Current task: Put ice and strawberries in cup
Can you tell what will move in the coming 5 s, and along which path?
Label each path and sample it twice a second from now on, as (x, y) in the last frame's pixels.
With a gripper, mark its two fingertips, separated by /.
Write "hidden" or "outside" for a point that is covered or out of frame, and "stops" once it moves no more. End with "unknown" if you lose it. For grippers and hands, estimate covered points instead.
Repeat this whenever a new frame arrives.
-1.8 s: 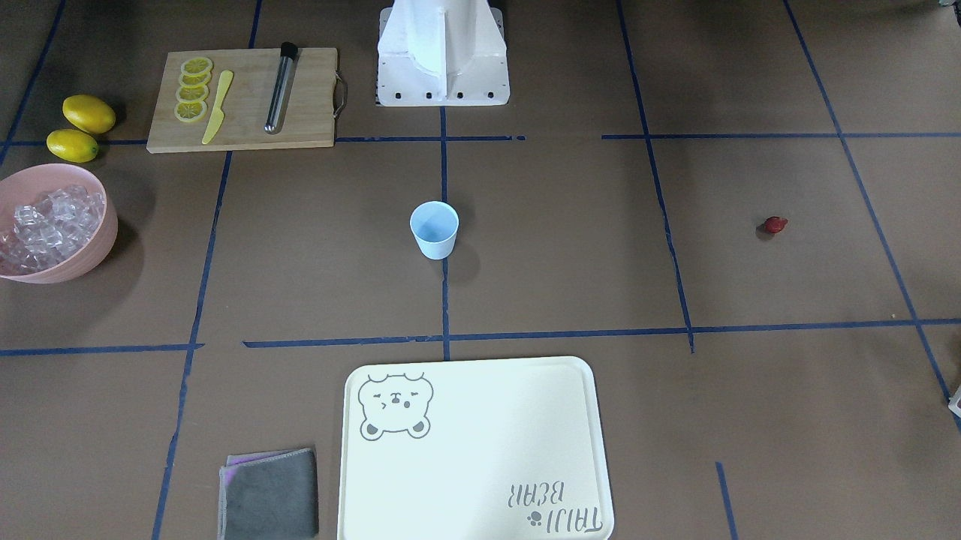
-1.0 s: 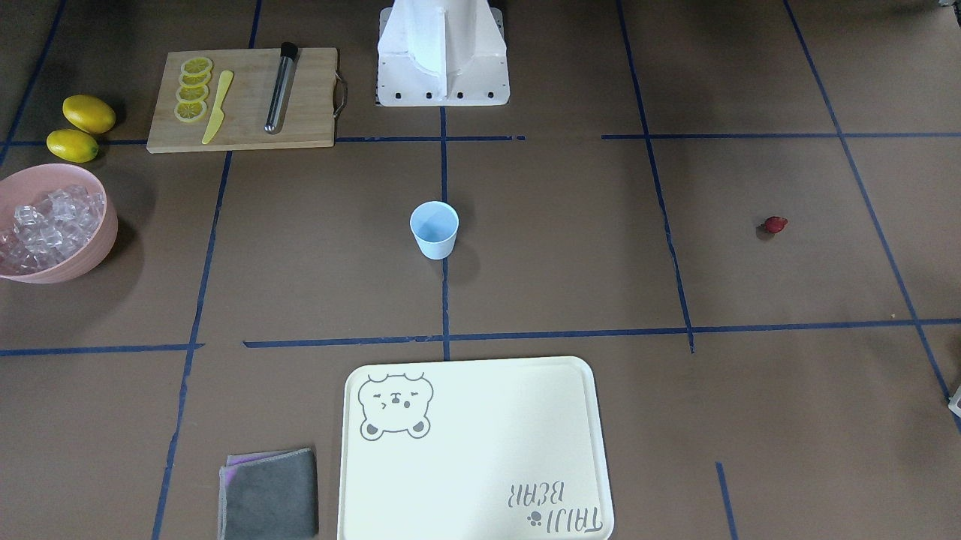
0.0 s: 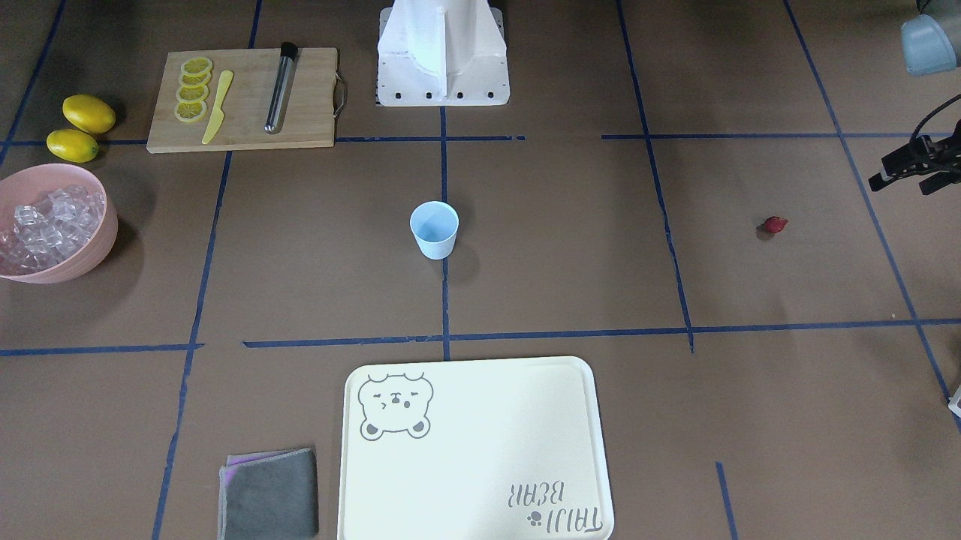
clear ice cube: (42, 213) (42, 213) (42, 213) (42, 213) (42, 213) (42, 213) (42, 213) (42, 213) (44, 212) (52, 205) (61, 198)
robot's right gripper: outside outside (28, 186)/outside (43, 193)/outside (46, 198)/outside (45, 204)/(1, 215) (47, 206)/(4, 217) (50, 208)/(10, 219) (46, 215)/(22, 222) (30, 210)/(14, 214) (41, 194)/(25, 197)

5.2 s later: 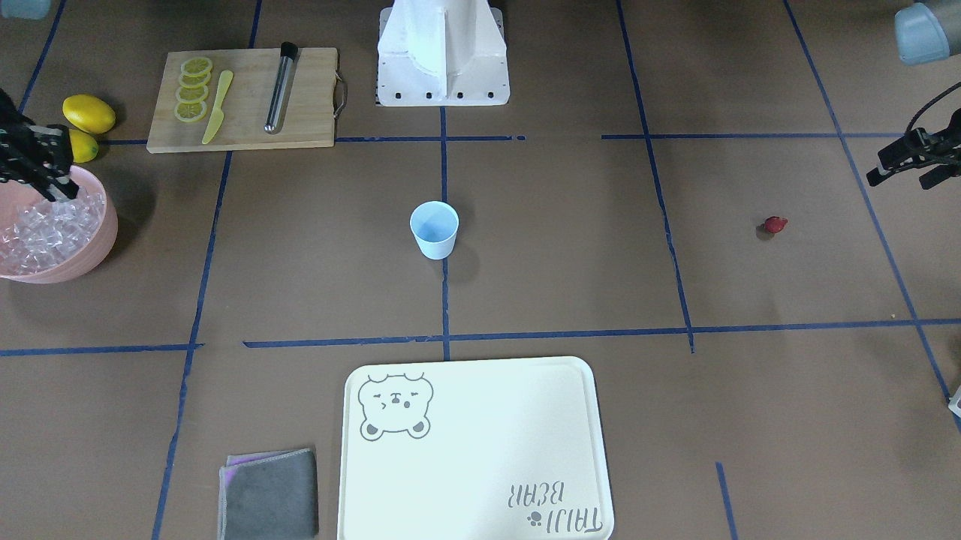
clear ice cube: (63, 197) (290, 195) (386, 201) hidden hidden hidden hidden hidden hidden hidden hidden
robot's right gripper: (83, 197)/(68, 199) (304, 197)/(291, 196) (419, 210)/(407, 208) (450, 225)/(426, 223) (451, 224)/(411, 220) (311, 212)/(272, 210) (124, 204)/(78, 209) (75, 191)/(21, 201) (74, 197)/(17, 207) (86, 199)/(32, 210) (87, 201)/(40, 210)

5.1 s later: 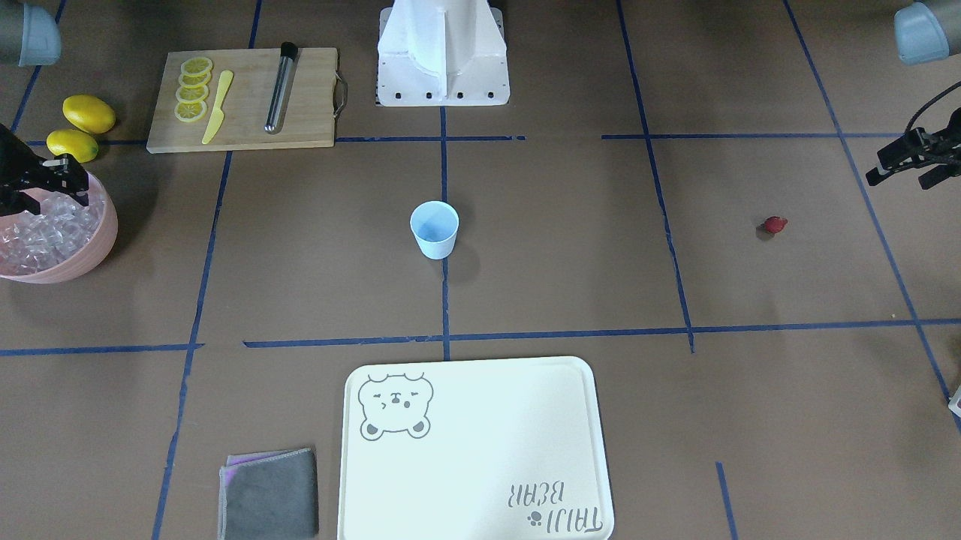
clear ice cube: (66, 207) (66, 207) (66, 207) (66, 207) (73, 204) (80, 200) (88, 197) (239, 197) (385, 198) (429, 207) hidden
robot's right gripper: (87, 202)/(42, 210) (90, 203)/(51, 211) (88, 205)/(58, 211) (87, 206)/(60, 212) (87, 207)/(60, 212) (81, 208)/(66, 212) (97, 199)/(82, 203) (247, 192)/(234, 195) (407, 197)/(394, 198) (442, 209)/(429, 209) (448, 214)/(427, 214)

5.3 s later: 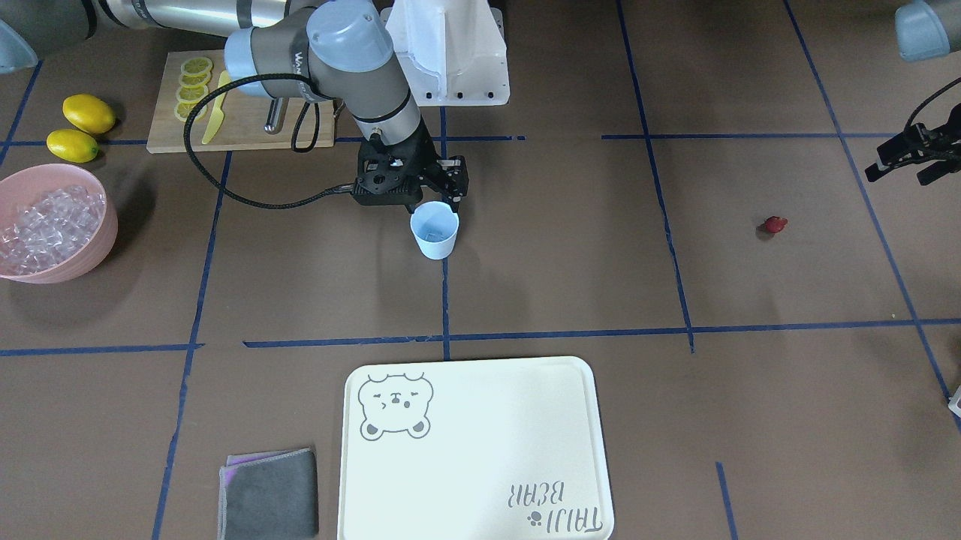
clear ice cube: (48, 237) (48, 237) (48, 237) (48, 237) (48, 237) (48, 237) (48, 237) (48, 237) (136, 228) (252, 217) (368, 206)
robot's right gripper: (454, 209)/(416, 210) (321, 214)/(280, 216) (129, 212)/(79, 224) (88, 209)/(28, 230) (82, 216)/(25, 237) (75, 222)/(21, 241) (70, 229)/(30, 242) (61, 235)/(47, 240) (67, 223)/(52, 229) (177, 221)/(164, 225) (377, 204)/(364, 206)

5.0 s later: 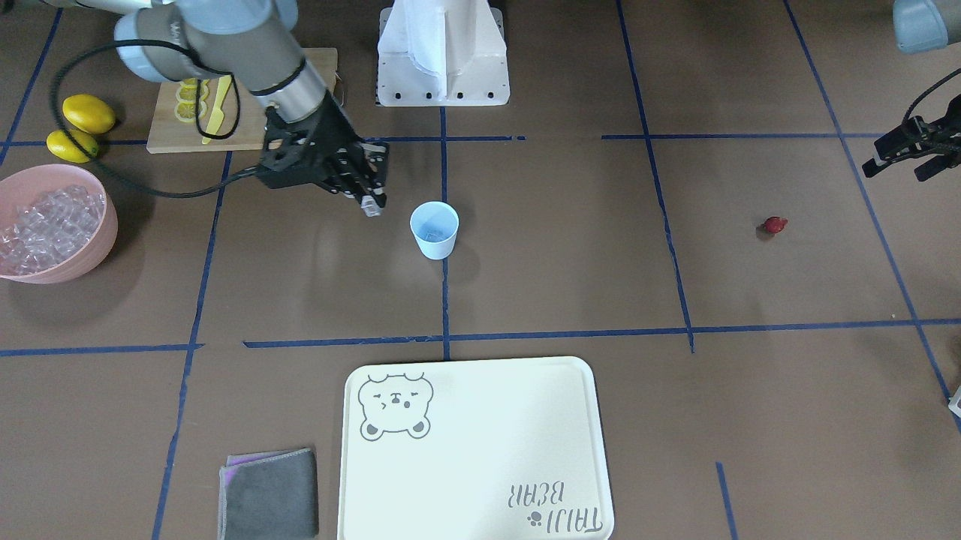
clear ice cube: (371, 206) (393, 215) (415, 225) (432, 233) stops
robot's left gripper: (917, 176)/(868, 172) (917, 175)/(867, 171) (916, 174)/(867, 170) (909, 175)/(860, 172) (875, 180)/(825, 180) (865, 191)/(813, 196) (850, 216)/(804, 219) (796, 217)/(753, 221) (796, 222)/(753, 226) (796, 224)/(758, 228) (795, 226)/(763, 230)
robot's right gripper: (379, 204)/(367, 206) (443, 202)/(430, 204) (455, 212)/(426, 214) (437, 203)/(385, 207) (228, 194)/(172, 199) (1, 192)/outside outside outside stops

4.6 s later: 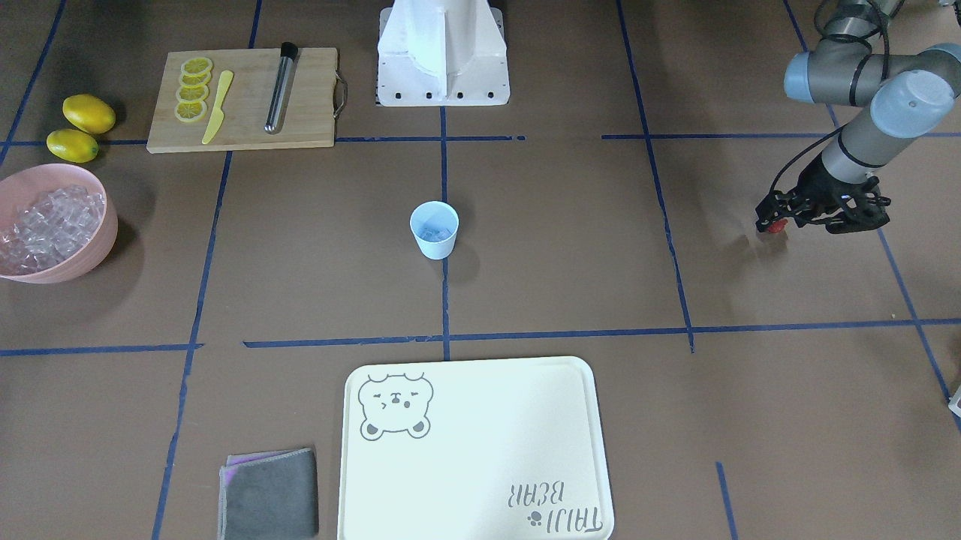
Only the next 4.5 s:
red strawberry: (773, 225) (773, 225) (743, 223) (653, 218) (550, 217) (441, 219) (438, 226) (435, 232) stops
robot's left gripper: (796, 224)/(759, 228) (795, 226)/(763, 230) (777, 227)/(763, 228) (689, 223)/(676, 224) (522, 209)/(506, 209) (446, 225)/(429, 225) (456, 228)/(437, 229) (463, 221)/(430, 222) (531, 211)/(490, 210) (706, 197)/(659, 190)

